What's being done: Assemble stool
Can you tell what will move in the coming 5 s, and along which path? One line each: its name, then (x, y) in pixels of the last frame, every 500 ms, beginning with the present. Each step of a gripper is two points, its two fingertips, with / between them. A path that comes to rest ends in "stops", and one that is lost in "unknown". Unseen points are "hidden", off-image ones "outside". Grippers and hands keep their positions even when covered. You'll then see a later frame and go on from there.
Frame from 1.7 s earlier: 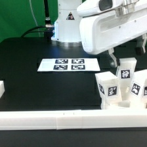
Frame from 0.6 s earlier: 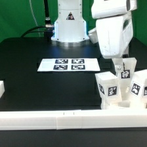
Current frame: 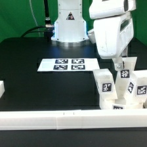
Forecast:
white tagged stool leg: (125, 76) (129, 77) (133, 77) (132, 77) (131, 77) (130, 78) stops
white tagged stool leg: (105, 85) (105, 85) (107, 78) (108, 77) (109, 76) (110, 77) stops
white tagged stool leg: (137, 88) (137, 91) (128, 88) (125, 87) (123, 87) (120, 87) stops
round white stool seat: (121, 103) (123, 101) (122, 99) stops
gripper: (121, 68)/(123, 64) (120, 69)/(129, 65) (126, 68)/(139, 65) (124, 68)/(139, 66) (127, 68)/(142, 66) (124, 68)/(145, 66) (122, 57)/outside (123, 58)/outside (125, 59)/outside (134, 60)/(146, 53) (139, 62)/(138, 56)

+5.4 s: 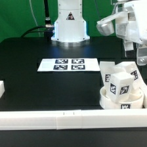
white tagged stool leg: (129, 78) (129, 78) (130, 78) (131, 78) (133, 78) (135, 79) (136, 79) (137, 78) (137, 79) (137, 80) (138, 80)
white tagged stool leg: (109, 77) (109, 77) (110, 77) (110, 77) (111, 78) (110, 78) (110, 79) (111, 76) (111, 77) (111, 79) (112, 79)
white tagged stool leg: (120, 88) (120, 88) (120, 88) (119, 88) (119, 88) (118, 89) (120, 89) (119, 87) (120, 88) (122, 90) (120, 88)
gripper: (141, 63)/(131, 58) (141, 65)/(123, 61) (142, 67)/(122, 63) (137, 67)/(127, 65) (137, 67)/(129, 64) (144, 67)/(141, 64) (140, 68)/(143, 65) (138, 68)/outside (134, 69)/outside (130, 69)/(146, 67) (131, 69)/(145, 68)

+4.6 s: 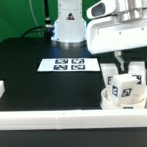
white tagged stool leg: (137, 80) (138, 80) (139, 81) (139, 82) stops
white tagged stool leg: (122, 90) (119, 88) (118, 88) (118, 89) stops
gripper: (130, 69)/(146, 67) (131, 69)/(144, 68) (132, 68)/(144, 67) (136, 59)/outside (129, 60)/outside (130, 62)/outside (137, 66)/outside (145, 66)/outside outside/(141, 62) outside/(135, 67) (144, 74)/(137, 70)

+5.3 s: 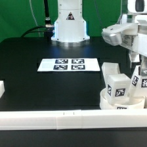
white tagged stool leg: (139, 83) (139, 82) (139, 83) (139, 83) (136, 84) (136, 84) (135, 83) (134, 83) stops
white tagged stool leg: (118, 90) (118, 89) (119, 89) (121, 88) (121, 88) (121, 89) (120, 89) (119, 88) stops
gripper: (143, 74)/(137, 70) (136, 74)/(140, 70) (134, 73)/(143, 70) (132, 72)/(146, 70) (132, 71)/outside (133, 71)/outside (135, 71)/(145, 72) (140, 70)/(143, 73) (141, 70)/(140, 74) (142, 57)/(143, 63) (136, 59)/outside

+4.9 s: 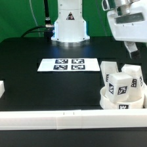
white tagged stool leg: (133, 82) (133, 82) (133, 82) (133, 82) (133, 82) (133, 82) (133, 82) (133, 82) (133, 82) (135, 82) (137, 82)
gripper: (138, 59)/outside (136, 59)/outside (134, 61)/outside (134, 63)/outside (143, 64)/outside (143, 68)/outside (139, 74)/outside (134, 77)/(143, 69) (136, 75)/(141, 71) (134, 75)/(144, 71) (132, 73)/outside

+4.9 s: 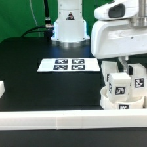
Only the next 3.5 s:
white tagged stool leg: (111, 77) (111, 78) (111, 78) (113, 75) (114, 73) (117, 74) (119, 75) (119, 75)
white tagged stool leg: (119, 88) (119, 88) (119, 87) (119, 84) (117, 82) (110, 81) (106, 80) (106, 80)
round white stool seat: (122, 98) (123, 99) (123, 99) (122, 97) (121, 95) (120, 95) stops
gripper: (132, 74)/outside (131, 73)/outside (132, 71)/(146, 73) (138, 70)/(146, 73) (140, 70)/(143, 74) (136, 71)/(131, 74) (138, 71)/(129, 74) (146, 45)/(130, 50)

